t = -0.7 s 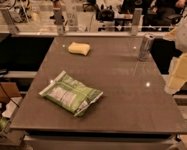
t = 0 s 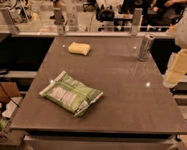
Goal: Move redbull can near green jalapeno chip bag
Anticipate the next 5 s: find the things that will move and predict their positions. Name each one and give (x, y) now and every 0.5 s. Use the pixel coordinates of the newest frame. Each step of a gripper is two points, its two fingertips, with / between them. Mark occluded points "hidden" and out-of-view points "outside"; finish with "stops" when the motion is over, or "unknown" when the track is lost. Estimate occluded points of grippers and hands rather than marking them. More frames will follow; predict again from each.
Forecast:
silver Red Bull can: (146, 47) (146, 47) (146, 47) (146, 47) (146, 47) (146, 47) (146, 47) (146, 47) (146, 48) (144, 48) (140, 47)
robot gripper with yellow fingers: (167, 85)/(169, 66) (165, 74)/(170, 57) (164, 63)/(170, 47) (158, 58)/(165, 44) (152, 54)/(159, 42) (150, 53)/(156, 40) (147, 52)/(152, 40) (143, 52)/(148, 39) (142, 50)/(146, 40) (142, 47)/(144, 41) (137, 47)/(140, 41)

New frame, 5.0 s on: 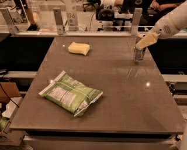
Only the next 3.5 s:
silver Red Bull can: (140, 47) (130, 52) (121, 57) (112, 62) (103, 68) (99, 70) (97, 71) (96, 71)
robot gripper with yellow fingers: (137, 47)/(140, 41) (128, 51)/(131, 44) (119, 56)/(122, 49) (110, 63)/(113, 54) (102, 69)/(104, 59) (97, 71)/(99, 61) (95, 73)/(97, 62) (93, 73)/(96, 63)

